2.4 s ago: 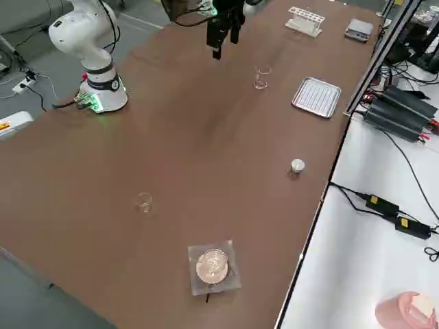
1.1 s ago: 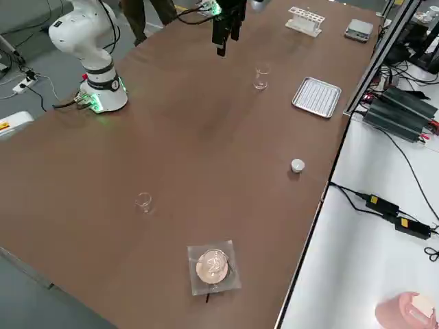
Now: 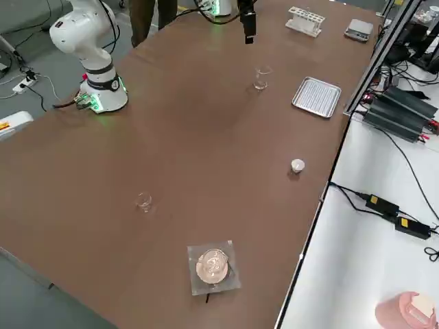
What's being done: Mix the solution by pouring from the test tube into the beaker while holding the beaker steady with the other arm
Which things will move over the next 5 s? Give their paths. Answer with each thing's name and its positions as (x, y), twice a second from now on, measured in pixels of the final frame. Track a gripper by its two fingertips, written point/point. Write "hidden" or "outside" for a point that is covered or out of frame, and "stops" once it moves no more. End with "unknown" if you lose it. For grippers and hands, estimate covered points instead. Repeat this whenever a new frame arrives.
left gripper: (249, 44)/(252, 35) (263, 69)/(265, 62) (265, 90)/(259, 77) (264, 100)/(252, 84) (262, 103)/(246, 88) (260, 95)/(246, 81) (262, 95)/(248, 81) (263, 94)/(249, 81) (265, 94)/(251, 81) (268, 94)/(253, 81) (269, 94)/(254, 80)

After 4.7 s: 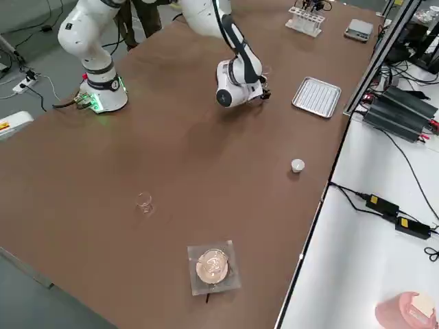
clear glass test tube: (306, 18) (306, 18) (306, 18) (307, 16) (308, 14) (308, 12) (309, 10) (310, 8) stops
left gripper: (269, 95)/(254, 81) (269, 93)/(254, 80) (268, 92)/(254, 78) (268, 90)/(254, 77) (267, 89)/(254, 76) (267, 87)/(254, 76) stops

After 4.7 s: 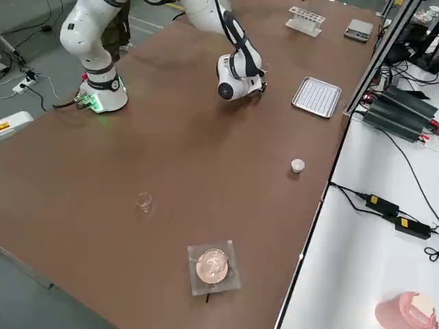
clear glass test tube: (310, 5) (310, 5) (310, 6) (308, 11) (305, 18) (302, 28) (298, 36) (294, 43) (286, 47) (279, 51) (275, 54)
right gripper: outside outside outside outside (303, 8)/(309, 9) (301, 19)/(306, 22) (297, 29)/(302, 32) (293, 40)/(298, 43) (284, 44)/(289, 48) (276, 49)/(281, 53) (271, 52)/(275, 56)

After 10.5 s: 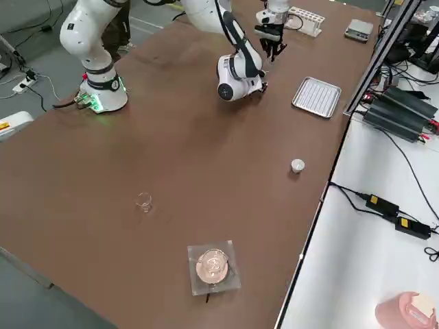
clear glass test tube: (272, 58) (273, 58) (273, 58) (274, 58) (274, 57) (275, 57) (275, 57) (282, 50) (293, 39) (309, 24) (324, 9)
right gripper: (268, 58)/(272, 62) (269, 58)/(274, 61) (270, 58)/(275, 61) (271, 58)/(275, 61) (271, 58)/(275, 61) (272, 58)/(276, 61) (271, 58)/(276, 61) (278, 51)/(283, 54) (289, 40)/(294, 43) (305, 23)/(310, 26) (321, 7)/(326, 9)

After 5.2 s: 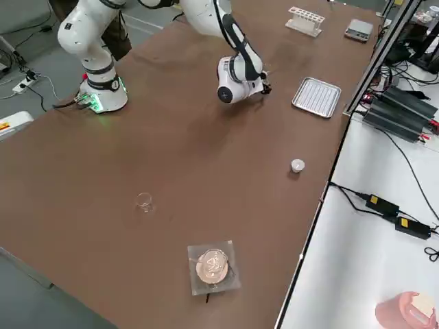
left gripper: (270, 90)/(255, 76) (273, 91)/(258, 76) (276, 92)/(261, 77) (281, 94)/(265, 78) (291, 101)/(277, 85) (292, 109)/(289, 91) (289, 105)/(292, 87) (284, 97)/(293, 80) (278, 88)/(290, 71) (271, 78)/(285, 62) (264, 69)/(281, 53)

